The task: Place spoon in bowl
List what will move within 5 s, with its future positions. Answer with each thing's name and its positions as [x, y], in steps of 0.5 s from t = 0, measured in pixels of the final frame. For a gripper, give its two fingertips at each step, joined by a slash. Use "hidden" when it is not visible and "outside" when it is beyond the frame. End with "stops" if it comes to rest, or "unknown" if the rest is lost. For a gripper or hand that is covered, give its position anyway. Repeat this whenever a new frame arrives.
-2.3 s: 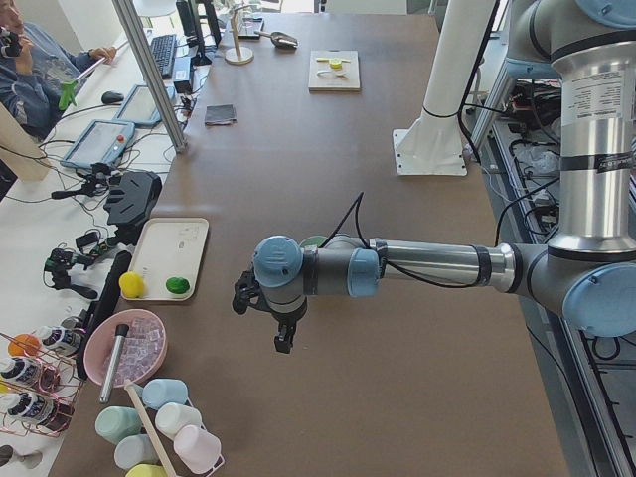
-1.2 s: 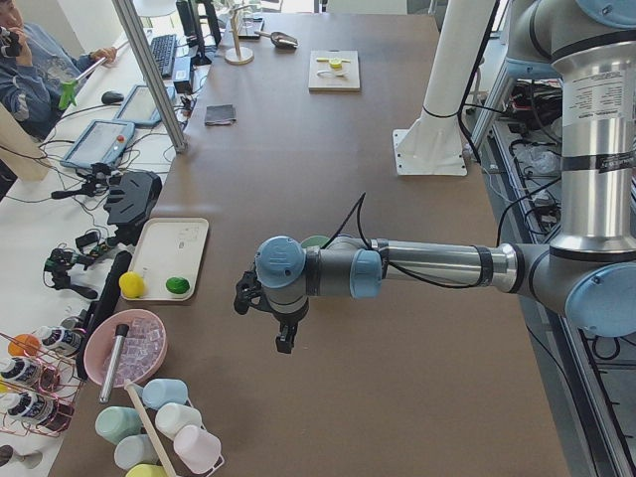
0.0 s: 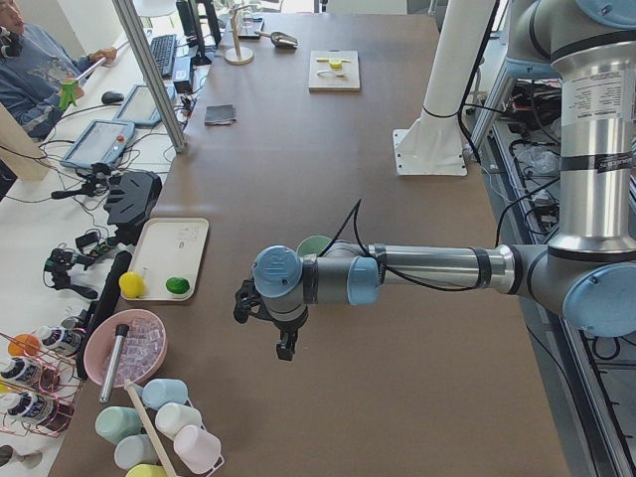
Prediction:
light green bowl: [316, 255] [316, 255] [316, 255] [316, 255] [316, 255] [316, 255] [316, 255] [316, 255] [319, 218] [322, 179] [326, 150]
robot's left gripper: [291, 350]/[299, 314] [286, 347]/[296, 312] [283, 339]/[293, 304] [278, 320]/[286, 286] [287, 291]/[294, 262] [304, 285]/[311, 259] [316, 282]/[324, 259] [321, 277]/[324, 268] [319, 251]/[320, 249] [315, 202]/[316, 201] [330, 161]/[330, 160]
robot's right gripper: [324, 12]/[323, 5] [324, 12]/[323, 5] [324, 12]/[323, 5] [325, 13]/[323, 6] [325, 13]/[323, 7] [324, 14]/[322, 8] [326, 16]/[323, 9] [328, 17]/[325, 10] [327, 18]/[324, 12] [322, 34]/[321, 28] [323, 47]/[323, 41]

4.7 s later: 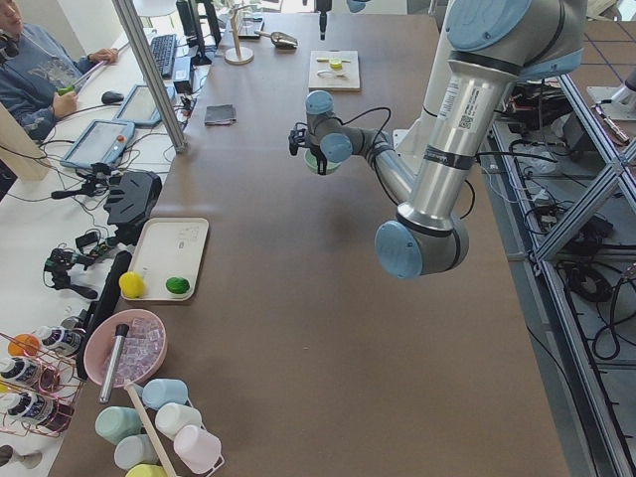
light green bowl: [323, 160] [328, 142] stops
robot's left gripper: [322, 177]/[322, 176] [330, 155]/[330, 154] [330, 155]/[330, 155] [330, 157]/[330, 156] [330, 157]/[330, 155] [329, 161]/[330, 146] stops
robot's right gripper: [323, 40]/[323, 34] [323, 54]/[324, 47] [326, 61]/[326, 54] [325, 66]/[325, 59] [324, 70]/[324, 64] [326, 72]/[327, 67] [327, 73]/[328, 68] stops

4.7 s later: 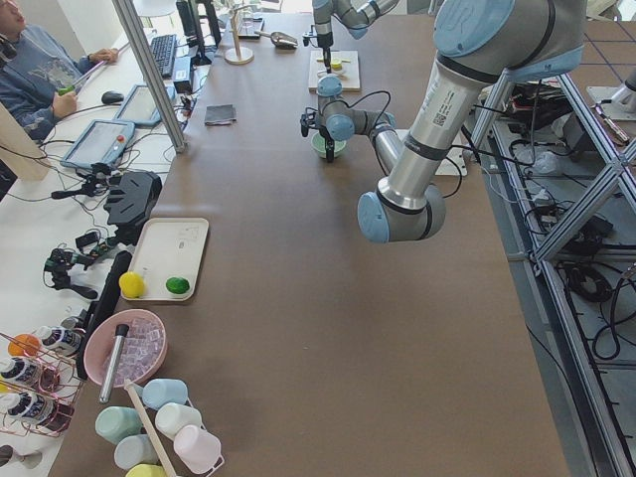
white spoon: [332, 73] [328, 84] [324, 95] [324, 111] [326, 129] [324, 137] stops
robot's left gripper: [329, 162]/[330, 147] [325, 177]/[328, 158] [310, 214]/[318, 194] [301, 243]/[311, 222] [298, 246]/[309, 225] [297, 248]/[308, 227] [299, 246]/[310, 224] [305, 266]/[317, 240] [300, 305]/[312, 276] [304, 318]/[311, 285] [291, 323]/[299, 290]
robot's right gripper: [329, 74]/[329, 72] [321, 76]/[321, 75] [316, 96]/[317, 95] [321, 113]/[322, 111] [321, 129]/[323, 127] [320, 130]/[324, 127] [311, 99]/[320, 90] [304, 50]/[308, 42] [307, 23]/[307, 13] [314, 15]/[312, 6] [321, 15]/[320, 6]

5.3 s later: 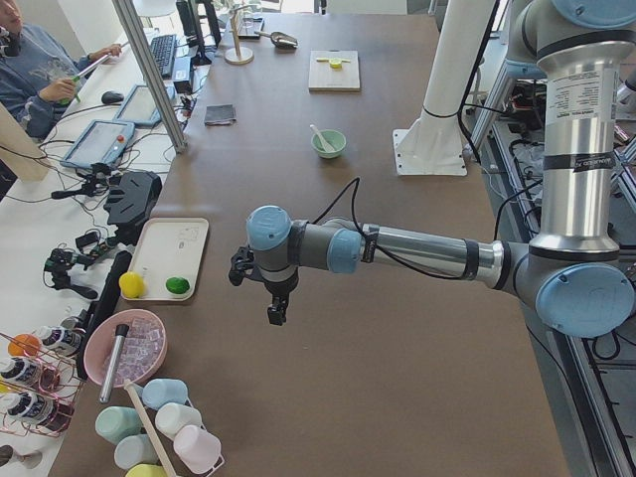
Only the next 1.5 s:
robot's left gripper: [282, 320]/[292, 288] [284, 326]/[292, 293] [285, 335]/[291, 300] [285, 336]/[291, 301]

